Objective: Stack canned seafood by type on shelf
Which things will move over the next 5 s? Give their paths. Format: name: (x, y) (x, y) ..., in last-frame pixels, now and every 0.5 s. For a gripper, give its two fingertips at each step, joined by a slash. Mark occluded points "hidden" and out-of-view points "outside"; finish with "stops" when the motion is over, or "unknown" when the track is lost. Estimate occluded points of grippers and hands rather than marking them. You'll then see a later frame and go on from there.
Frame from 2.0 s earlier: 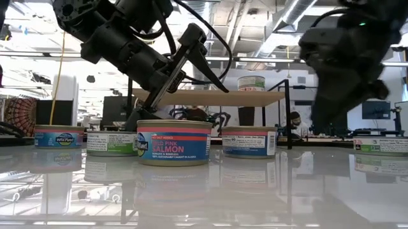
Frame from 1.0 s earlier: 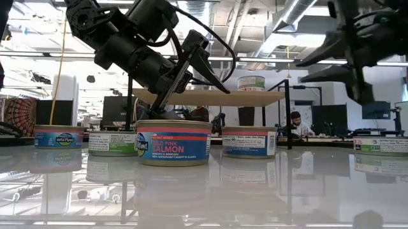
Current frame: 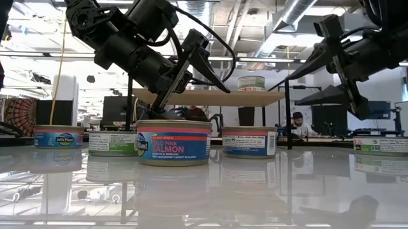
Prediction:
blue and pink salmon can: (249, 142) (249, 142) (249, 142) (238, 142) (232, 142) (231, 142) (235, 142) (238, 129) (245, 123) stops
green and white tuna can: (115, 144) (115, 144) (115, 144) (115, 144) (115, 144) (116, 144) (117, 144) (124, 144) (135, 145) (139, 145) (139, 145)
robot's left gripper: (202, 134)/(228, 95) (203, 132)/(229, 93) (199, 136)/(227, 98) (192, 142)/(222, 107) (181, 152)/(215, 116) (196, 154)/(231, 118) (195, 154)/(231, 119) (202, 148)/(238, 108) (215, 152)/(251, 108) (227, 152)/(262, 106) (227, 148)/(247, 126)
robot's right gripper: (287, 81)/(297, 104) (273, 95)/(286, 110) (273, 127)/(290, 142) (253, 132)/(267, 146) (250, 132)/(257, 140) (250, 132)/(257, 140) (255, 137)/(260, 142) (259, 141)/(260, 142) (256, 136)/(258, 137) (261, 131)/(262, 133) (260, 127)/(261, 128)

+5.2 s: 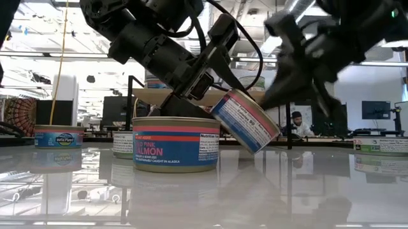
blue and pink salmon can: (245, 122) (240, 87) (189, 63) (157, 57) (146, 52) (136, 39) (140, 32) (148, 25) (147, 28) (148, 24) (148, 24)
robot's left gripper: (229, 145)/(248, 122) (231, 93)/(244, 72) (176, 68)/(189, 50) (151, 66)/(159, 44) (142, 54)/(148, 32) (132, 44)/(136, 22) (137, 37)/(141, 15) (146, 31)/(148, 11) (146, 33)/(148, 14) (146, 30)/(148, 11) (146, 30)/(148, 10)
robot's right gripper: (260, 108)/(261, 110) (307, 72)/(308, 73) (379, 83)/(379, 84) (284, 84)/(285, 85) (201, 40)/(208, 55) (172, 29)/(184, 57) (171, 22)/(178, 50) (169, 11)/(175, 39) (151, 13)/(156, 41) (153, 13)/(157, 40) (155, 21)/(159, 46)

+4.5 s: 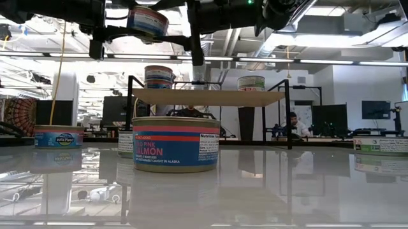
blue and pink salmon can: (148, 24) (148, 24) (148, 24) (148, 25) (148, 26) (147, 27) (145, 27) (143, 28) (149, 34) (164, 53) (179, 71)
robot's left gripper: (146, 30)/(148, 11) (146, 30)/(148, 10) (146, 30)/(148, 10) (146, 31)/(148, 11) (146, 33)/(148, 13) (146, 33)/(148, 13) (145, 38)/(148, 17) (144, 41)/(148, 19) (136, 48)/(142, 17) (118, 43)/(120, 15) (115, 52)/(119, 25)
robot's right gripper: (153, 13)/(157, 40) (155, 21)/(159, 46) (154, 18)/(158, 45) (152, 16)/(158, 48) (153, 16)/(159, 50) (154, 20)/(158, 44) (154, 21)/(157, 42) (154, 23)/(158, 43) (158, 29)/(161, 48) (179, 46)/(185, 63) (181, 65)/(189, 78)

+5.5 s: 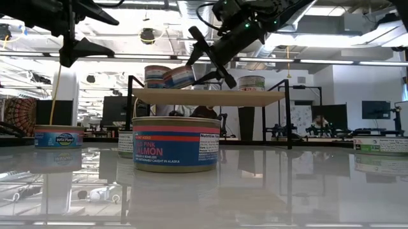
blue and pink salmon can: (179, 78) (181, 78) (183, 79) (183, 79) (182, 79) (184, 80) (186, 82) (187, 83) (186, 83) (178, 83) (170, 83)
robot's left gripper: (115, 52)/(120, 26) (115, 52)/(120, 27) (115, 53)/(120, 27) (115, 53)/(120, 27) (115, 53)/(120, 28) (112, 60)/(117, 38) (108, 65)/(109, 43) stops
robot's right gripper: (183, 71)/(193, 84) (186, 72)/(195, 85) (187, 73)/(196, 86) (185, 70)/(196, 87) (184, 66)/(196, 84) (190, 64)/(204, 81) (214, 58)/(225, 70) (220, 72)/(221, 73) (202, 89)/(202, 89) (190, 76)/(190, 76) (178, 70)/(178, 70)

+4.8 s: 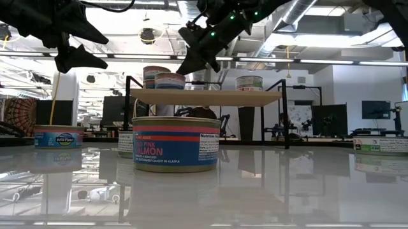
blue and pink salmon can: (170, 83) (170, 83) (157, 81) (156, 81) (152, 81) stops
robot's left gripper: (108, 65)/(109, 44) (108, 65)/(109, 44) (108, 66)/(109, 44) (108, 66)/(109, 44) (108, 66)/(109, 44) (108, 66)/(109, 44) (108, 66)/(111, 45) (121, 50)/(124, 28) (137, 60)/(146, 51) (135, 73)/(145, 71) (134, 78)/(145, 77)
robot's right gripper: (179, 75)/(179, 75) (192, 77)/(192, 77) (179, 74)/(179, 75) (174, 73)/(174, 74) (165, 74)/(165, 74) (163, 69)/(163, 69) (160, 67)/(160, 67) (181, 76)/(181, 77) (230, 66)/(231, 66) (252, 68)/(253, 68) (252, 68)/(253, 69)

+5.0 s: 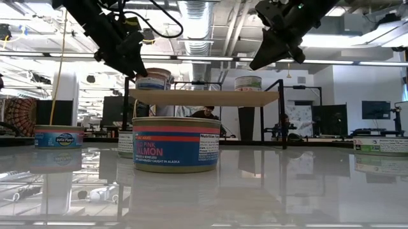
green and white tuna can: (383, 146) (383, 146) (383, 146) (383, 146) (383, 146) (383, 146) (383, 146) (329, 147) (308, 147) (253, 146) (240, 146)
robot's left gripper: (134, 78)/(145, 77) (135, 78)/(146, 77) (135, 78)/(147, 76) (133, 55)/(143, 44) (124, 45)/(134, 27) (130, 56)/(143, 33) (156, 34)/(173, 7) (171, 27)/(193, 0) (177, 37)/(199, 10) (179, 41)/(202, 16) (187, 67)/(211, 42)
robot's right gripper: (252, 68)/(253, 69) (251, 67)/(251, 67) (251, 66)/(251, 67) (255, 58)/(255, 59) (304, 60)/(305, 60) (389, 98)/(390, 98) (367, 127)/(367, 126) (300, 125)/(300, 125) (339, 128)/(340, 128) (287, 126)/(287, 126) (306, 122)/(308, 124)

